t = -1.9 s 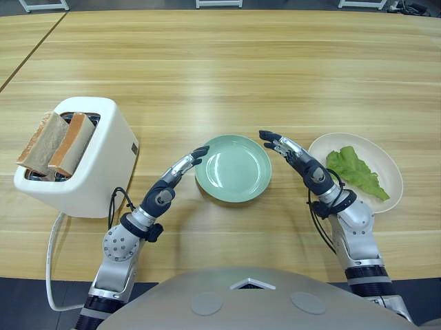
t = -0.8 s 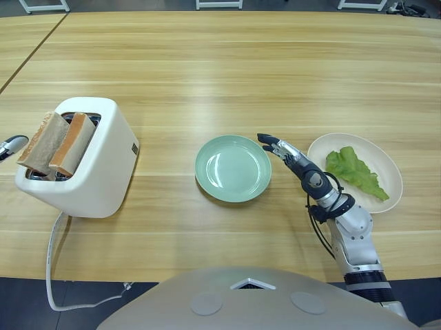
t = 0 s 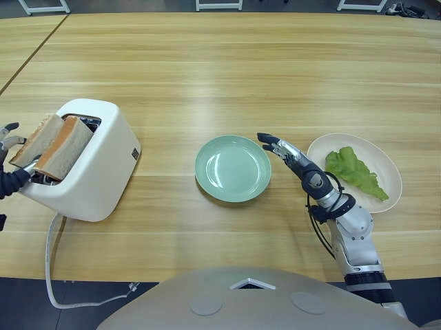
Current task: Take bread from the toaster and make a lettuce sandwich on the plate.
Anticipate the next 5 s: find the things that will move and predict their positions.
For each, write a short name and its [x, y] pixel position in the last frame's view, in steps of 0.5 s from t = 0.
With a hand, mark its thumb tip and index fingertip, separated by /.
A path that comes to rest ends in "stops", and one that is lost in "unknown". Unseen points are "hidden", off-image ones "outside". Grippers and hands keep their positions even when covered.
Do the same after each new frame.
bread slice: [41, 143] [41, 127] [171, 90] [234, 162] [232, 171] stops
lettuce leaf: [355, 172] [355, 172] [355, 172] [355, 172] [355, 172] [360, 177] [305, 148] [251, 150] [240, 157] [240, 162] [240, 164]
left robot hand: [41, 159]/[25, 141] [33, 135]/[21, 120] [169, 97]/[168, 77] [243, 164]/[249, 150] [250, 200]/[249, 157] [242, 189]/[234, 140] [222, 180]/[209, 130] [188, 177]/[174, 115] [130, 163]/[100, 91] [88, 157]/[51, 99] [81, 164]/[48, 127]
right robot hand: [312, 180]/[263, 147] [309, 181]/[260, 148] [317, 150]/[274, 127] [349, 137]/[325, 109] [341, 178]/[349, 146] [349, 178]/[347, 161] [302, 152]/[295, 134] [248, 153]/[239, 140] [228, 166]/[217, 144] [239, 163]/[227, 125] [266, 151]/[255, 102]

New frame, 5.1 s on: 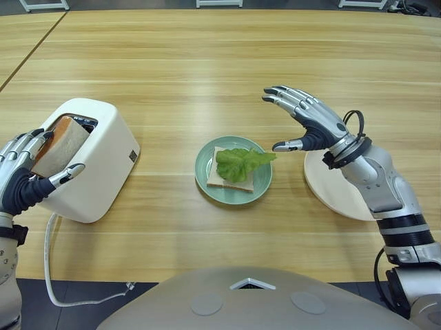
lettuce leaf: [240, 164] [240, 164] [240, 164] [233, 163] [227, 163] [228, 167] stops
left robot hand: [84, 166]/[52, 133] [85, 154]/[42, 93] [122, 172]/[107, 114] [142, 178]/[135, 127] [152, 181]/[148, 135] [156, 183]/[151, 137] [158, 184]/[153, 139] [159, 186]/[154, 140] [82, 157]/[40, 95] [71, 166]/[42, 144] [59, 159]/[43, 144]
right robot hand: [273, 148]/[262, 98] [270, 184]/[260, 145] [271, 162]/[263, 151] [261, 157]/[255, 147] [253, 155]/[248, 144] [251, 167]/[245, 150] [249, 189]/[236, 151] [256, 181]/[242, 142] [281, 158]/[268, 111] [279, 162]/[265, 116] [277, 164]/[263, 118]

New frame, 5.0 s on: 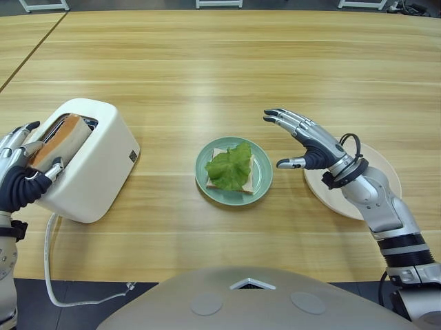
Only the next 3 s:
bread slice: [229, 171] [229, 171] [229, 171] [229, 172] [229, 172] [229, 172] [223, 149]
bread slice: [61, 145] [81, 77] [221, 121] [237, 153] [240, 159] [240, 159] [231, 138]
lettuce leaf: [229, 168] [229, 168] [229, 168] [229, 169] [229, 170] [229, 170] [223, 146]
green plate: [234, 171] [234, 171] [234, 171] [234, 171] [234, 171] [234, 171] [225, 147]
left robot hand: [59, 159]/[43, 144] [68, 88]/[52, 65] [213, 129]/[214, 111] [234, 190]/[235, 157] [238, 193]/[232, 140] [190, 245]/[200, 237] [213, 194]/[218, 186]
right robot hand: [277, 164]/[263, 118] [277, 159]/[265, 113] [278, 148]/[269, 102] [274, 152]/[263, 108] [266, 177]/[247, 135] [284, 242]/[280, 239] [243, 195]/[240, 187]

